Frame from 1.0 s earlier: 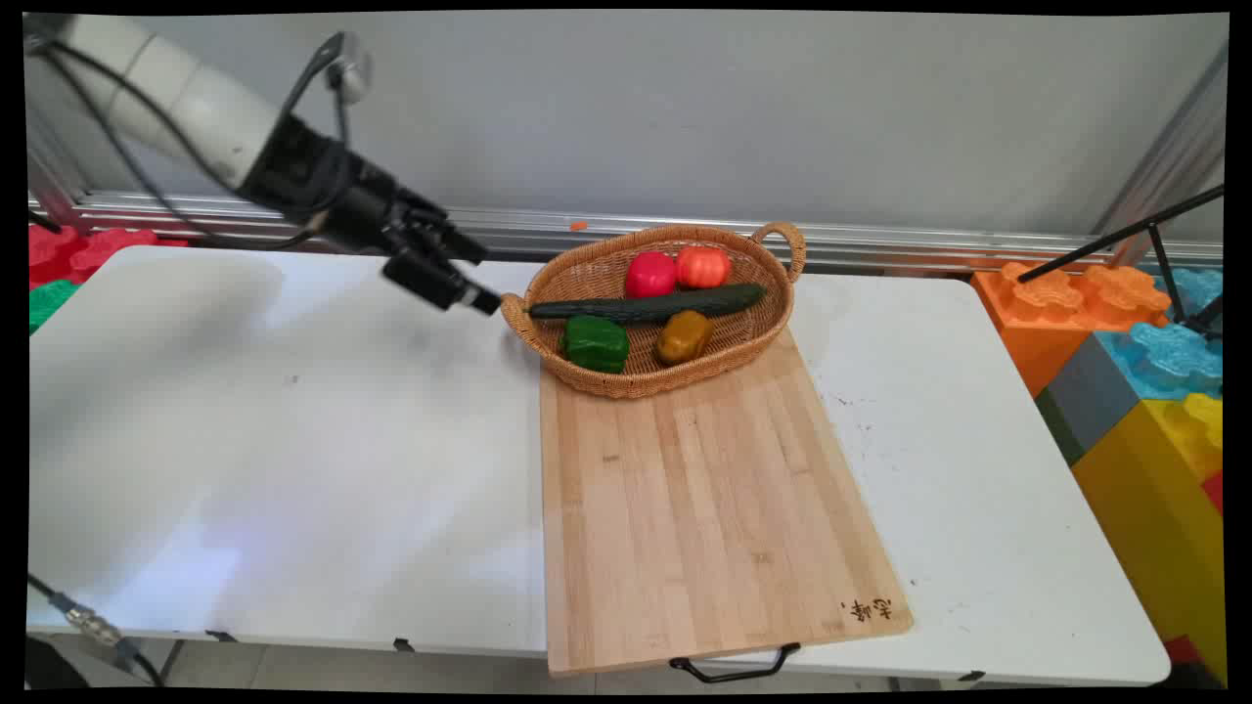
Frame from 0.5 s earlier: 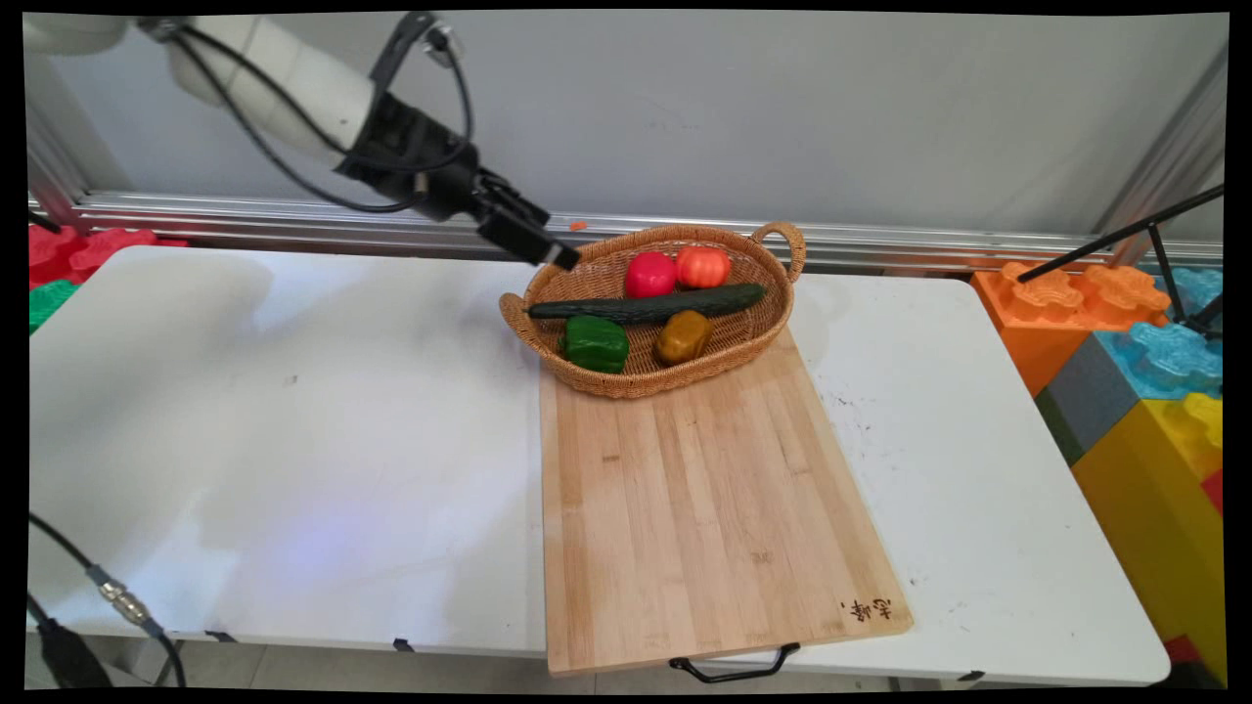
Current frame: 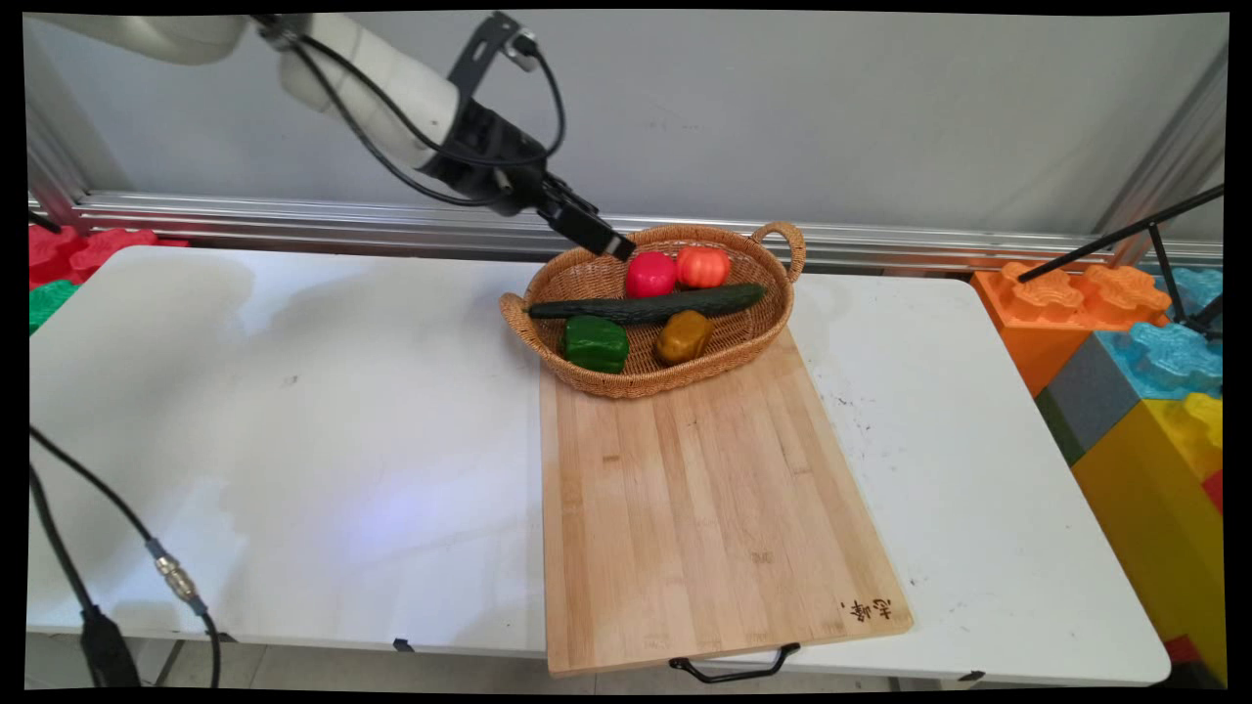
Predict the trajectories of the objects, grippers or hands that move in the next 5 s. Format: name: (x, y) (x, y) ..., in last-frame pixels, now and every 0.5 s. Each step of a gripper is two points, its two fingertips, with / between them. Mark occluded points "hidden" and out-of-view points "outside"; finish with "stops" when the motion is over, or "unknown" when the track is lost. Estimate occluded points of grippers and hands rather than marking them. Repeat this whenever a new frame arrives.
brown kiwi: (683, 338) (683, 338) (683, 338) (683, 338) (683, 338) (683, 338) (683, 338) (683, 338) (687, 338) (706, 314) (726, 289)
black robot gripper: (630, 252)/(597, 215) (652, 285)/(624, 248) (679, 309)/(650, 275) (700, 319)/(668, 289) (708, 329)/(669, 301) (708, 330)/(664, 309) (712, 338)/(661, 319) (712, 338)/(664, 323) (710, 336)/(671, 323) (728, 314)/(691, 294) (746, 292)/(712, 266)

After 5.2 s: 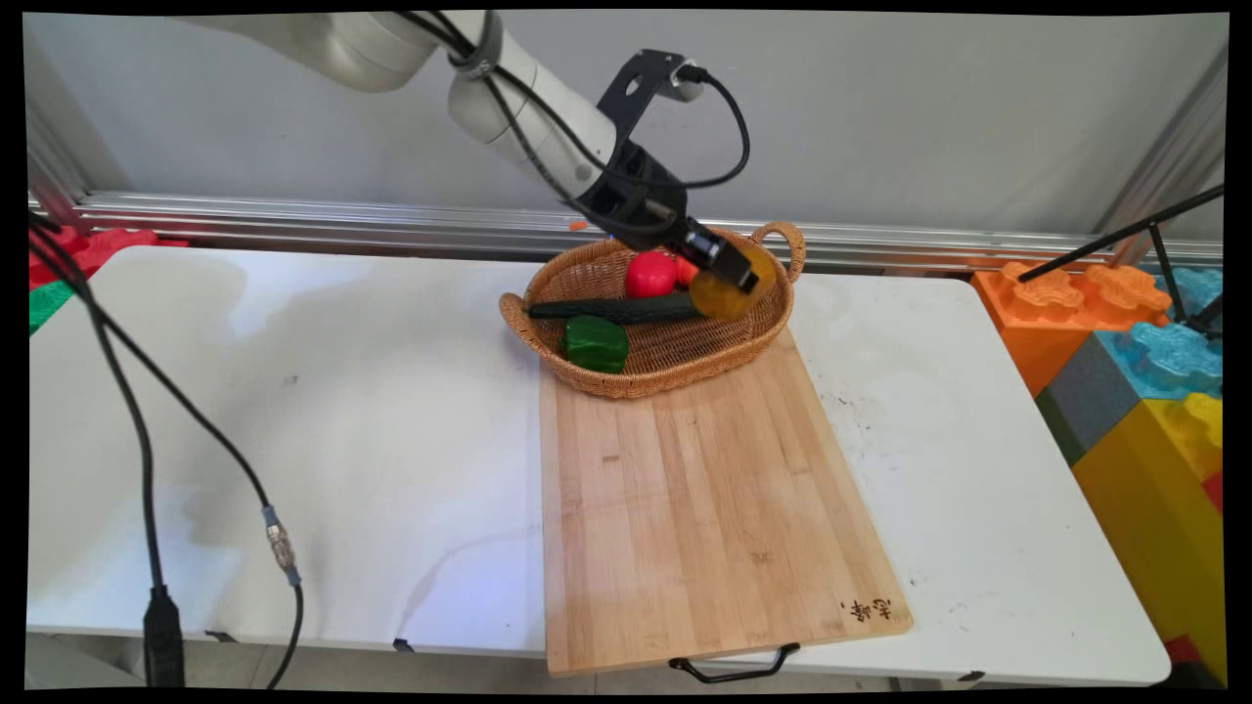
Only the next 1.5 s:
brown kiwi: (734, 280) (748, 359) (758, 419) (751, 440)
black robot gripper: (753, 284)/(720, 254) (767, 370)/(734, 336) (775, 433)/(742, 398) (767, 456)/(736, 420)

